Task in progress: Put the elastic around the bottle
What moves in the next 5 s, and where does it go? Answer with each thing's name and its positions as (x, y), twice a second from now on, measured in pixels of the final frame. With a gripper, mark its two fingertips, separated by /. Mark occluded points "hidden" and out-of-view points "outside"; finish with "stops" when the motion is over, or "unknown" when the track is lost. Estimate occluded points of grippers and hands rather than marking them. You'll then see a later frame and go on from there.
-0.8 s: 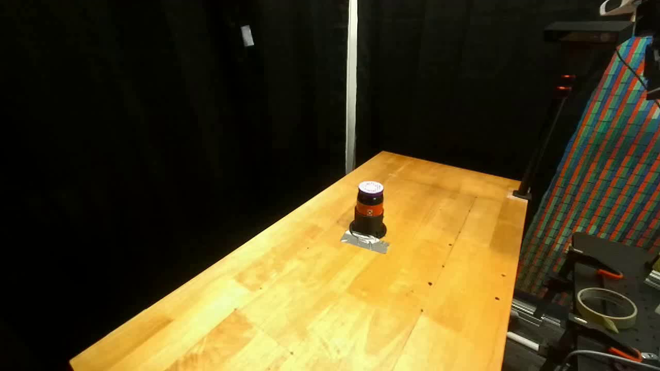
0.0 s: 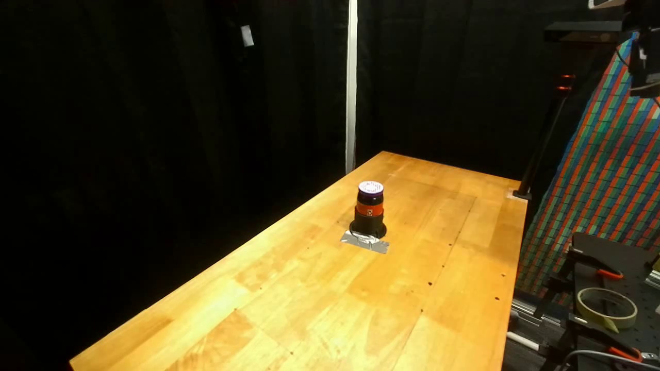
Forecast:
thin elastic band: (639, 88) (540, 105) (451, 129) (397, 154) (376, 166) (364, 175) (364, 186) (363, 189) stops
gripper: (638, 95)/(649, 97) (542, 103)/(543, 116) (453, 127)/(446, 141) (400, 150)/(389, 164) (375, 165)/(362, 180) (370, 171)/(357, 186) (372, 182)/(358, 197) (372, 186)/(358, 201) stops

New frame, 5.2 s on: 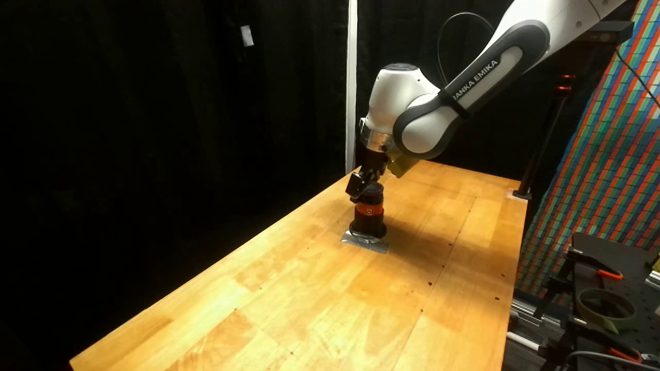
thin elastic band: (361, 194) (362, 194) (371, 194) (380, 194) (387, 197) (384, 197) (379, 196) (380, 195) (382, 194) (384, 194) (376, 194)
gripper: (370, 189)/(354, 202) (371, 189)/(354, 203) (381, 190)/(363, 203) (400, 191)/(384, 205) (406, 201)/(398, 209) (402, 204)/(402, 204) (392, 202)/(391, 202) (396, 202)/(396, 202) (402, 194)/(402, 195) stops

